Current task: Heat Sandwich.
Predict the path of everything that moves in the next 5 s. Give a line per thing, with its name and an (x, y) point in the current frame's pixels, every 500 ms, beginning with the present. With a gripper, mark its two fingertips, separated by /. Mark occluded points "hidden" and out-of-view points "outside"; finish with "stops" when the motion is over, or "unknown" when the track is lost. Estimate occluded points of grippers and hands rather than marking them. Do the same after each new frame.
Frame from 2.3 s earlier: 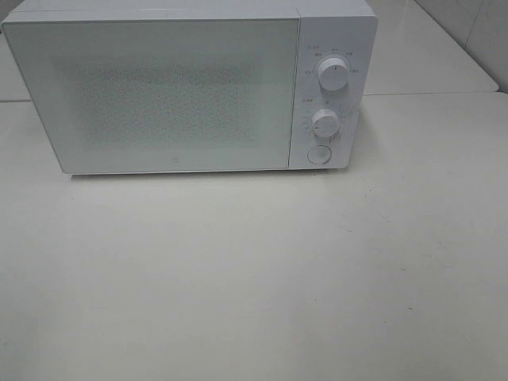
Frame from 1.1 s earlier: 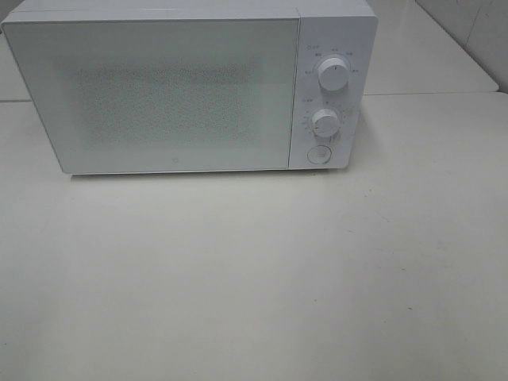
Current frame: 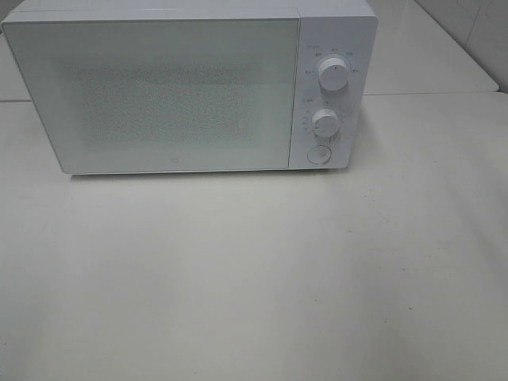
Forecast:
white microwave door: (163, 98) (163, 98) (163, 98) (163, 98) (163, 98) (163, 98) (163, 98) (163, 98) (163, 98) (158, 112) (123, 145)
black robot gripper: outside outside (366, 139)/(369, 134) (324, 145)/(327, 140) (315, 156)/(317, 152) (314, 157)/(316, 153) (317, 155)/(319, 151) (316, 155)/(318, 151) stops

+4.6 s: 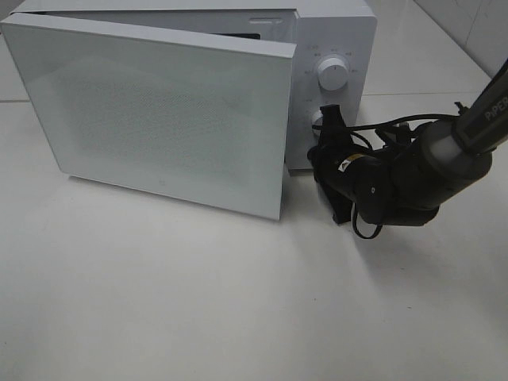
white microwave door: (157, 116) (114, 152) (89, 173) (79, 181) stops
black robot gripper: (313, 156)/(315, 152) (313, 156)/(315, 152) (313, 156)/(315, 152) (313, 156)/(315, 152) (315, 154)/(318, 150) (332, 150)/(334, 146) (352, 164)/(354, 159) (362, 161)/(365, 155) (361, 174)/(364, 165) (354, 185)/(353, 167) (376, 183)/(375, 155)

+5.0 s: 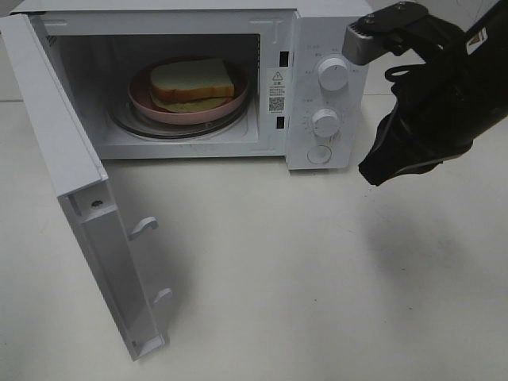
black robot gripper: (376, 183)/(375, 155) (405, 165)/(401, 145) (347, 197)/(357, 164) (300, 202)/(305, 170) (260, 172)/(259, 141) (228, 165)/(227, 133) (206, 162)/(206, 130) (201, 163)/(201, 130) (197, 160)/(197, 127) (189, 153)/(190, 121) (186, 146)/(187, 114)

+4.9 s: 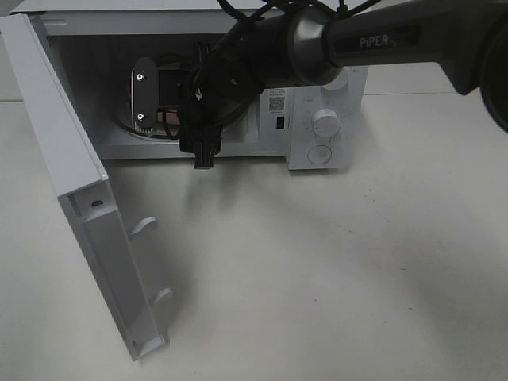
pink plate with sandwich: (188, 90) (188, 90) (188, 90) (188, 90) (188, 89) (190, 83) (190, 81) (184, 89) (178, 97) (171, 104) (173, 102)
black robot gripper: (183, 148)/(185, 116) (196, 137)/(196, 107) (192, 129)/(192, 100) (197, 131)/(197, 104) (193, 131)/(193, 109) (192, 125)/(192, 111) (191, 122)/(191, 114) (192, 133)/(192, 124) (193, 143)/(192, 132) (191, 145)/(190, 134) (195, 142)/(194, 131)

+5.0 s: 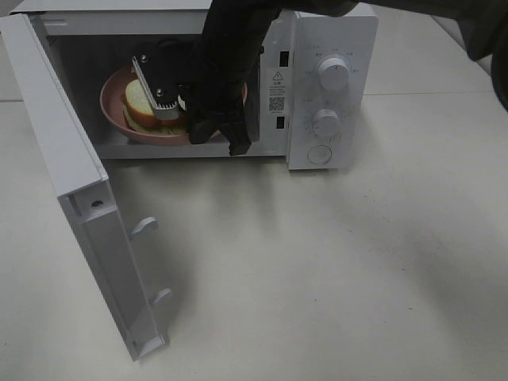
pink plate with sandwich: (173, 102) (174, 102) (173, 105) (168, 127) (167, 130) (183, 139) (199, 155) (228, 178) (275, 202) (312, 219) (336, 222)
black robot gripper: (195, 142)/(194, 131) (199, 141)/(197, 130) (198, 143)/(196, 132) (196, 163)/(194, 151) (197, 165)/(194, 153) (220, 174)/(217, 161) (243, 196)/(240, 181) (279, 231)/(276, 213) (339, 272)/(336, 252) (380, 301)/(377, 279) (387, 306)/(386, 283)

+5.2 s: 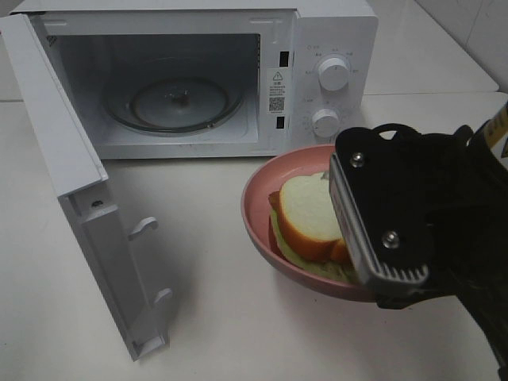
pink plate with sandwich: (346, 222) (446, 231) (501, 193) hidden hidden (506, 228) (506, 226) (506, 222) stops
black robot gripper: (387, 305)/(386, 283) (398, 273)/(406, 254) (444, 223)/(453, 209) (488, 198)/(499, 186) (495, 203)/(505, 192) (487, 220)/(497, 210) (470, 231)/(490, 221) (464, 200)/(492, 193) (465, 151)/(495, 143) (466, 114)/(500, 95) (496, 148)/(506, 138)

